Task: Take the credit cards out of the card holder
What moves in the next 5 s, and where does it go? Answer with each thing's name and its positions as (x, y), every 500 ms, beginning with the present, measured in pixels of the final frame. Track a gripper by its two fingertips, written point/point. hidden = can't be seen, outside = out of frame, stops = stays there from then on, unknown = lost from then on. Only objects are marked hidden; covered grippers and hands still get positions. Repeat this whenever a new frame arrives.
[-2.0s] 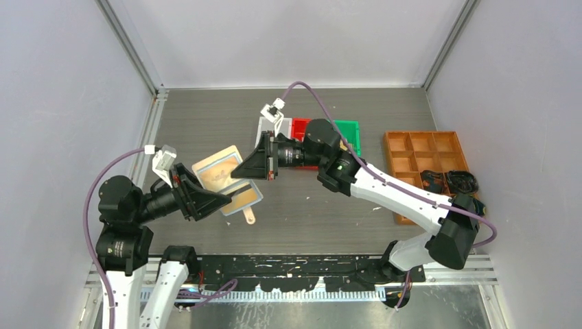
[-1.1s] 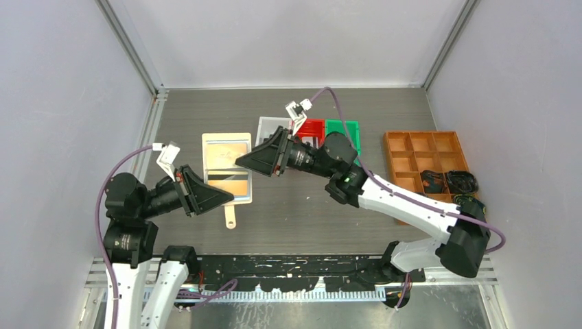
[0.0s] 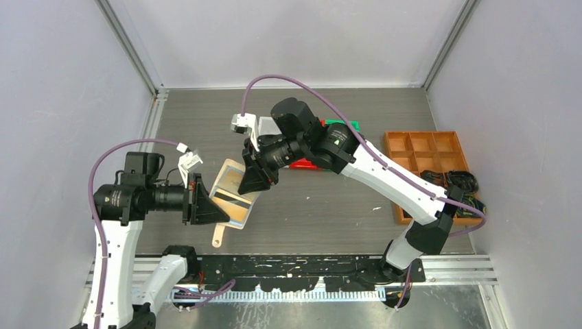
beige card holder: (236, 194) (232, 183) (227, 168) (231, 169) (235, 171) (235, 178) (237, 187) (238, 186) (238, 186) (237, 183) (231, 182)
gold credit card with black stripe: (230, 207) (224, 196) (212, 177) (215, 175) (219, 176) (220, 178) (221, 186) (223, 185) (223, 185) (222, 185) (226, 190)
robot's left gripper: (230, 214)/(230, 216) (230, 203)/(232, 211) (227, 186)/(229, 191) (220, 178)/(222, 180) (223, 181)/(225, 182) (220, 181)/(222, 182) (223, 191)/(224, 193) (224, 191)/(226, 193) (225, 191)/(226, 192) (225, 190)/(227, 191) (233, 198)/(233, 199)
robot's right gripper: (239, 192)/(240, 187) (239, 182)/(239, 180) (237, 169)/(238, 167) (241, 169)/(242, 168) (250, 174)/(257, 166) (247, 163)/(253, 157) (236, 183)/(239, 181) (236, 186)/(239, 185) (236, 188)/(238, 186) (235, 184)/(236, 184) (230, 174)/(230, 174)

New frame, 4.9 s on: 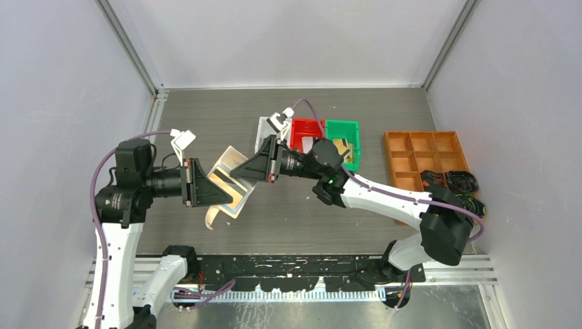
beige card holder: (231, 182) (230, 181) (232, 185) (236, 190) (239, 194) (240, 194) (240, 192) (235, 181) (234, 179) stops
gold credit card with black stripe: (226, 190) (225, 193) (224, 197) (224, 200) (225, 202) (225, 200) (226, 196) (218, 181) (218, 180) (217, 176) (216, 174)
robot's left gripper: (233, 197)/(233, 198) (232, 199)/(232, 200) (228, 204)/(229, 205) (227, 208)/(227, 211) (226, 210)/(227, 213) (225, 208)/(225, 211) (221, 205)/(224, 216) (224, 195)/(229, 203) (228, 197)/(230, 204) (225, 188)/(228, 193) (215, 182)/(217, 185)
robot's right gripper: (230, 174)/(229, 174) (235, 183)/(236, 181) (238, 182)/(244, 162) (241, 186)/(248, 157) (244, 184)/(251, 154) (244, 192)/(244, 166) (245, 185)/(245, 184) (248, 177)/(249, 175) stops

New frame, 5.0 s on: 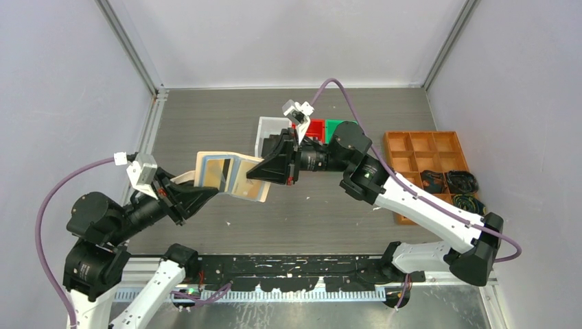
beige card holder: (233, 175) (231, 175) (231, 172) (238, 169) (244, 175) (244, 173) (244, 171) (244, 171) (247, 175) stops
gold credit card with black stripe: (216, 174) (215, 173) (216, 170) (228, 165) (236, 168) (236, 168) (235, 167) (234, 169) (236, 173) (241, 173) (242, 170)
robot's left gripper: (215, 182)/(217, 185) (214, 182)/(216, 185) (215, 179)/(216, 181) (225, 175)/(227, 177) (230, 179)/(232, 181) (230, 180)/(231, 181) (234, 179)/(236, 181) (236, 183)/(238, 185) stops
robot's right gripper: (247, 173)/(247, 171) (244, 173)/(244, 172) (241, 179)/(242, 167) (272, 150)/(277, 139) (245, 173)/(249, 171) (244, 170)/(246, 169) (244, 166)/(243, 166) (241, 166)/(241, 166) (248, 172)/(248, 172) (255, 176)/(255, 176) (259, 176)/(259, 176)

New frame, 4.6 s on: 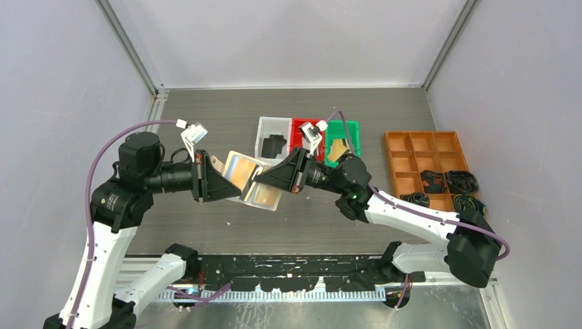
beige card holder: (251, 181) (248, 174) (246, 170) (246, 168) (246, 164) (246, 163) (245, 168) (246, 174) (247, 178) stops
gold credit card with black stripe: (243, 174) (242, 169) (241, 165) (245, 161) (278, 146) (327, 128) (341, 149) (341, 152) (341, 151) (341, 150) hidden
robot's left gripper: (238, 189)/(240, 190) (238, 185)/(239, 186) (236, 179)/(237, 180) (235, 176)/(236, 177) (232, 173)/(233, 174) (232, 170)/(234, 171) (230, 178)/(232, 179) (231, 181)/(232, 183) (230, 186)/(231, 187) (230, 186)/(231, 188) (229, 192)/(230, 194)
robot's right gripper: (256, 176)/(256, 176) (257, 174)/(256, 173) (249, 165)/(248, 164) (257, 163)/(256, 162) (291, 140)/(291, 140) (335, 128)/(336, 128) (349, 133)/(350, 134) (341, 134)/(341, 135) (337, 131)/(348, 134) (328, 106)/(347, 112) (269, 155)/(276, 150)

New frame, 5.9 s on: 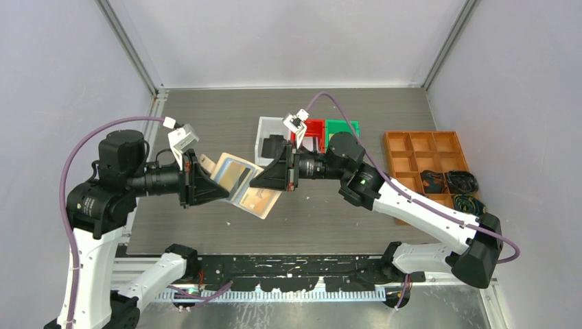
beige card holder: (246, 185) (248, 185) (250, 184) (246, 182) (238, 179) (230, 177) (226, 177) stops
robot's left gripper: (228, 189)/(229, 191) (226, 189)/(228, 193) (227, 191)/(230, 197) (227, 185)/(232, 192) (220, 184)/(232, 200) (215, 176)/(233, 200) (213, 170)/(233, 194) (208, 166)/(229, 190) (214, 172)/(232, 198) (212, 169)/(232, 192) (205, 165)/(226, 186)
robot's right gripper: (251, 181)/(251, 180) (251, 180)/(252, 179) (252, 177)/(252, 176) (248, 171)/(249, 171) (242, 168)/(244, 168) (236, 167)/(238, 167) (231, 169)/(233, 169) stops

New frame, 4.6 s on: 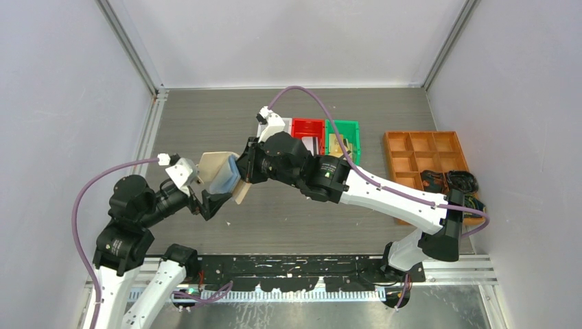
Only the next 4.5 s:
beige card holder: (225, 177) (223, 173) (223, 173) (223, 173) (224, 180) (225, 180) (230, 189) (235, 199) (240, 206) (238, 206)
robot's left gripper: (212, 168)/(231, 191) (204, 165)/(225, 186) (201, 164)/(223, 187) (196, 162)/(221, 186) (205, 168)/(226, 197) (207, 182)/(224, 216) (197, 183)/(217, 212) (212, 185)/(227, 214) (221, 191)/(230, 217) (227, 198)/(228, 203)
robot's right gripper: (231, 168)/(233, 168) (231, 167)/(233, 166) (231, 169)/(233, 169) (227, 173)/(229, 172) (221, 182)/(223, 181) (222, 180)/(223, 179) (232, 192)/(233, 190) (240, 206)/(240, 204) (247, 209)/(247, 206) (248, 208)/(248, 205)

